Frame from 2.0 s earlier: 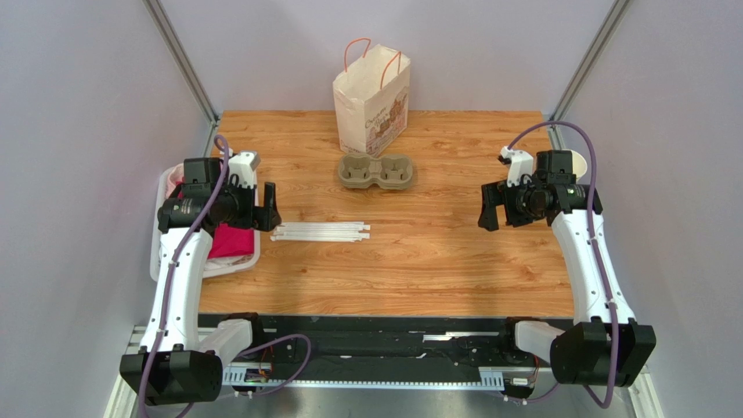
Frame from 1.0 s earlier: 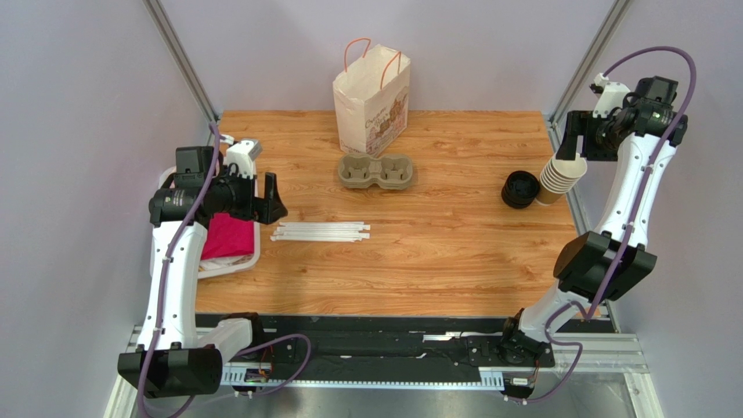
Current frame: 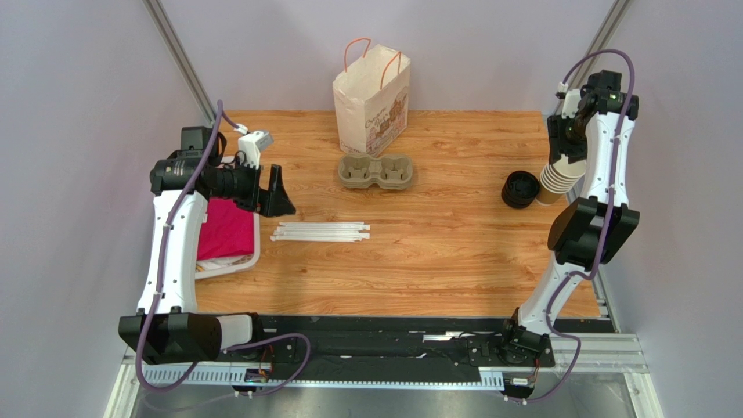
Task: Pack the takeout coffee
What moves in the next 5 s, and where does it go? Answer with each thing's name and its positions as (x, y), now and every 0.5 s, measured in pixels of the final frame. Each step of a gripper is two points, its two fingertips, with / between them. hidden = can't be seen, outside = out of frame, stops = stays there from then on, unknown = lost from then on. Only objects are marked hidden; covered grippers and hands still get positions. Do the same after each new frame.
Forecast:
robot's right gripper: (553, 163)/(570, 162) (554, 168)/(565, 167) (558, 168)/(560, 168) (560, 168)/(560, 168) (557, 169)/(563, 168) (557, 171)/(560, 170) (559, 170)/(559, 170) (560, 167)/(560, 167) (560, 169)/(560, 169) (562, 166)/(562, 166) (554, 168)/(554, 167)

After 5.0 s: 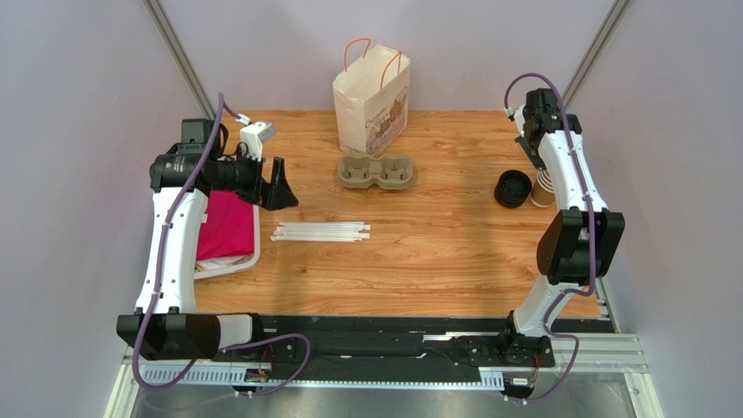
single brown paper cup: (551, 178) (549, 180) (548, 181) (546, 183) (543, 188) (543, 190) (544, 200) (545, 209) (546, 216) (546, 220) (545, 224)
stack of brown paper cups: (547, 187) (543, 191) (541, 193) (540, 194) (536, 197) (535, 198) (534, 211) (530, 221) (529, 230) (527, 241) (517, 265)
robot's left gripper: (274, 193)/(298, 202) (274, 190)/(298, 200) (276, 190)/(299, 200) (362, 194)/(374, 219) (466, 191)/(479, 199) (503, 183)/(518, 183) (520, 192)/(530, 191) (523, 197)/(533, 195) (526, 203)/(535, 202) (523, 210)/(531, 209) (518, 218)/(526, 218)
robot's right gripper: (554, 166)/(554, 166) (553, 169)/(554, 169) (551, 170)/(551, 170) (549, 172)/(549, 172) (548, 174)/(548, 174) (550, 176)/(550, 176) (547, 189)/(547, 189) (542, 202)/(542, 202) (538, 211)/(538, 211) stops

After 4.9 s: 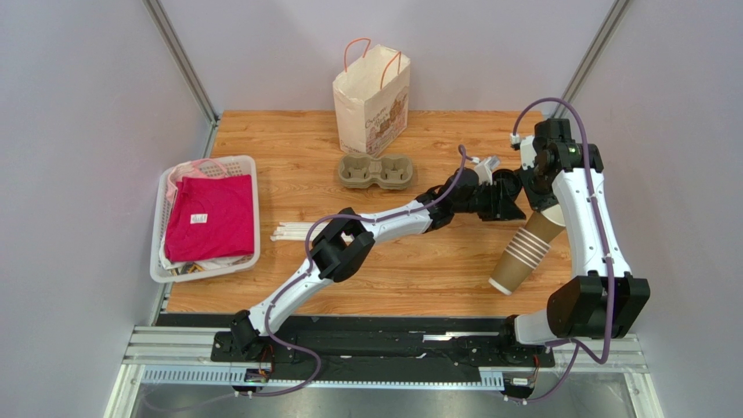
single brown paper cup: (546, 224) (543, 223) (489, 202) (427, 213) (417, 222) stops
stack of brown paper cups: (519, 261) (510, 277) (512, 279) (511, 279) (511, 279) (511, 279) (511, 279) (511, 280) (518, 289) (534, 290) (562, 235)
robot's left gripper: (518, 218)/(526, 217) (503, 220)/(517, 220) (426, 177)/(440, 177) (349, 179)/(366, 175) (333, 180)/(353, 176) (333, 180)/(353, 177) (340, 190)/(357, 187) (343, 193)/(359, 190) stops
robot's right gripper: (540, 209)/(540, 209) (540, 211)/(540, 211) (492, 191)/(492, 191) (425, 209)/(425, 209) (408, 223)/(408, 221) (400, 249)/(416, 220) (497, 217)/(520, 199) (507, 248)/(522, 235) (502, 276)/(512, 267) (514, 279)/(514, 278) (552, 209)/(553, 209)

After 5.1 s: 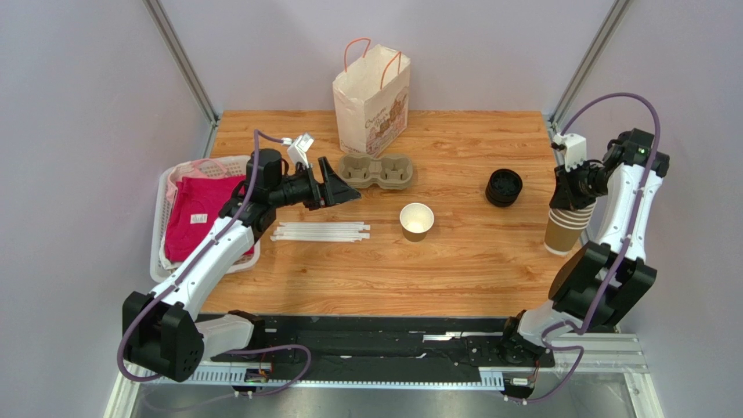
stack of brown paper cups: (567, 226) (565, 191) (551, 168) (541, 163) (542, 159) stops
robot's left gripper: (343, 198)/(359, 194) (341, 192)/(358, 189) (338, 189)/(356, 187) (337, 188)/(356, 185) (336, 189)/(355, 187) (333, 181)/(353, 182) (328, 152)/(349, 163) (327, 154)/(348, 166) (327, 157)/(348, 169) stops
robot's right gripper: (553, 205)/(554, 205) (558, 169)/(559, 169) (544, 147)/(545, 146) (534, 145)/(537, 144) (531, 139)/(546, 136) (502, 138)/(519, 131) (488, 187)/(498, 183) (488, 194)/(498, 191) (494, 190)/(494, 190) (496, 188)/(496, 188) (497, 181)/(497, 181)

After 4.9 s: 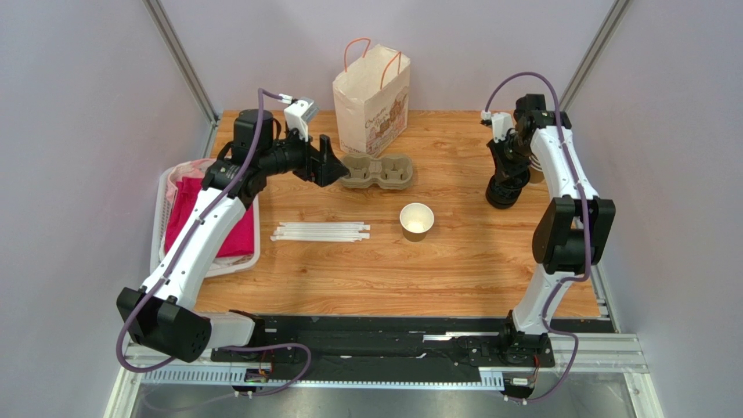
single black cup lid: (512, 175) (462, 195) (413, 229) (408, 245) (398, 252) (394, 220) (397, 215) (399, 219) (398, 219) (396, 213) (395, 208)
robot's left gripper: (326, 159)/(348, 170) (325, 175)/(342, 194) (369, 223)/(361, 262) (403, 227)/(391, 259) (401, 254)/(398, 261) (391, 220)/(391, 229) (394, 212)/(394, 216) (397, 215)/(397, 218) (379, 195)/(383, 199) (372, 183)/(379, 191) (376, 193)/(381, 201)
robot's right gripper: (499, 181)/(499, 180) (451, 202)/(451, 202) (414, 246)/(414, 246) (407, 265)/(407, 264) (405, 264)/(405, 263) (427, 216)/(433, 190) (416, 216)/(425, 193) (406, 223)/(409, 211) (403, 223)/(404, 222) (402, 210)/(402, 210) (400, 208)/(400, 209)

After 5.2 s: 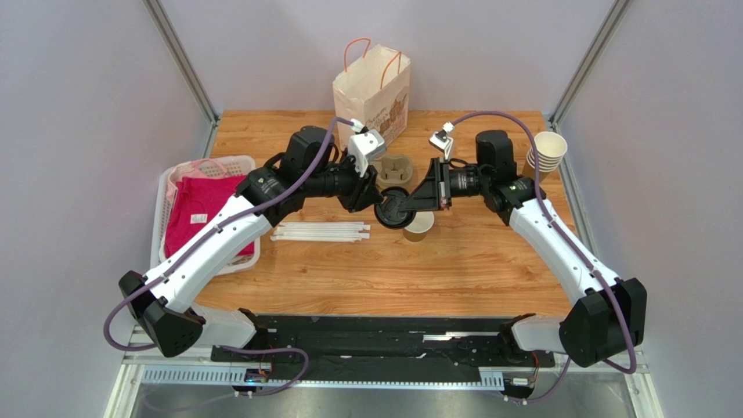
single brown paper cup: (417, 222) (417, 222) (417, 222) (417, 222) (417, 222) (416, 222) (402, 242) (394, 257) stops
single black cup lid: (395, 208) (396, 208) (394, 210) (386, 213) (377, 215) (374, 217) (373, 222) (375, 245) (385, 249) (392, 250) (392, 251)
robot's left gripper: (378, 192)/(383, 198) (382, 195)/(385, 199) (385, 198)/(385, 198) (377, 200)/(377, 200) (367, 205)/(367, 205) (364, 206)/(364, 206) (363, 210)/(363, 210) (367, 232)/(367, 232) (381, 236)/(381, 236) (387, 240)/(387, 240) (389, 237)/(389, 237)
robot's right gripper: (399, 208)/(399, 208) (399, 208)/(399, 208) (398, 208)/(399, 209) (412, 193)/(421, 197) (429, 211)/(442, 211) (425, 214)/(433, 212) (414, 230)/(414, 230) (402, 244)/(409, 240) (426, 225)/(435, 224) (431, 226)/(440, 228) (431, 228)/(439, 229)

